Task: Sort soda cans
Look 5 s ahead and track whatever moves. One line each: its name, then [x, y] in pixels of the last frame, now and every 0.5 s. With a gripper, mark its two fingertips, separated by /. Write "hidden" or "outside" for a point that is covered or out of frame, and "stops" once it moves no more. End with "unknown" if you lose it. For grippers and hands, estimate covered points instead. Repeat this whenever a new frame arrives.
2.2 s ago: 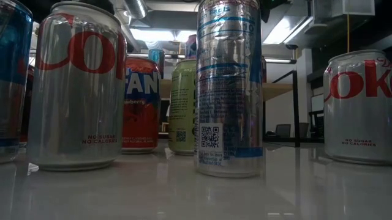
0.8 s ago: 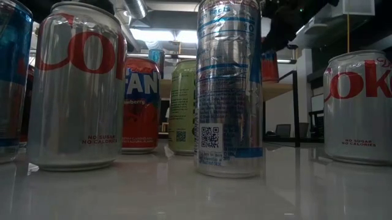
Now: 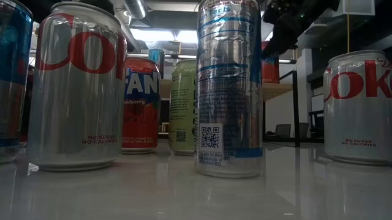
robot's left gripper: [135, 62]/[133, 50] [135, 62]/[133, 50] [137, 58]/[136, 43] [147, 31]/[144, 4] [155, 13]/outside [103, 2]/outside outside outside outside/[33, 3] outside outside/[26, 5]
robot's right gripper: [260, 58]/[259, 63] [260, 56]/[260, 60] [260, 34]/[259, 42] [267, 2]/[260, 21] outside/[260, 2] outside outside outside outside outside outside

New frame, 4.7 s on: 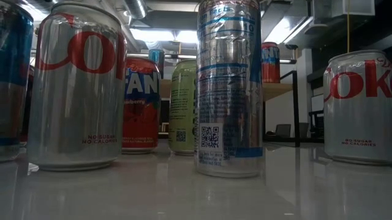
blue and silver Red Bull can: [7, 78] [7, 78] [7, 78] [7, 77] [27, 71] [77, 54] [126, 38] [146, 37] [147, 46] [146, 52] [144, 54]
robot's left gripper: outside outside/[23, 18] outside/[32, 45] outside/[25, 56] outside/[36, 55] [61, 23]/[76, 13] [134, 20]/[143, 8] [140, 38]/[146, 30] [141, 47]/[147, 39] [140, 48]/[148, 39] [141, 49]/[150, 40]
robot's right gripper: outside outside outside outside outside outside outside/[255, 3] outside/[242, 6] stops

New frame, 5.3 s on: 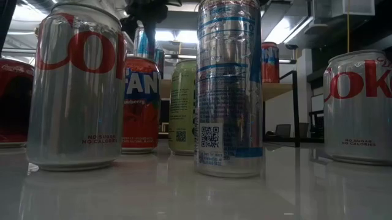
robot's left gripper: [140, 49]/[151, 41] [139, 48]/[151, 40] [139, 48]/[151, 40] [138, 48]/[152, 39] [137, 48]/[153, 41] [144, 44]/[161, 35] [142, 20]/[159, 15] [125, 24]/[142, 23] [122, 51]/[140, 50] [134, 55]/[152, 54] [140, 55]/[158, 53]

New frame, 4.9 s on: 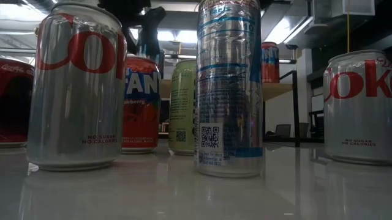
blue and silver Red Bull can: [146, 55] [146, 55] [148, 54] [156, 58] [151, 54] [151, 59] stops
robot's left gripper: [140, 54]/[158, 53] [139, 56]/[157, 55] [144, 59]/[156, 59] [154, 62]/[162, 61] [153, 55]/[158, 52] [155, 62]/[159, 59] [152, 64]/[157, 61] stops

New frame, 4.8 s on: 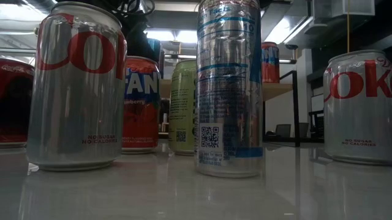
robot's left gripper: [152, 64]/[158, 61] [151, 65]/[159, 60] [150, 63]/[160, 58] [147, 61]/[161, 54] [146, 59]/[160, 54] [151, 59]/[159, 55] [148, 58]/[153, 54] [148, 59]/[151, 54] [150, 56]/[150, 51] [153, 61]/[153, 54] [150, 64]/[153, 58]

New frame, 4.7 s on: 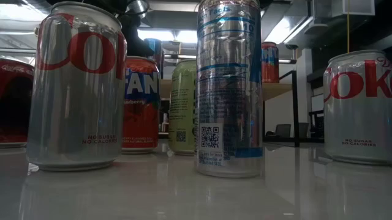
robot's left gripper: [152, 62]/[153, 56] [149, 66]/[152, 60] [148, 63]/[152, 55] [144, 44]/[147, 35] [149, 24]/[154, 10] [149, 5]/outside [149, 33]/[160, 28] [151, 40]/[162, 34] [147, 48]/[159, 42] stops

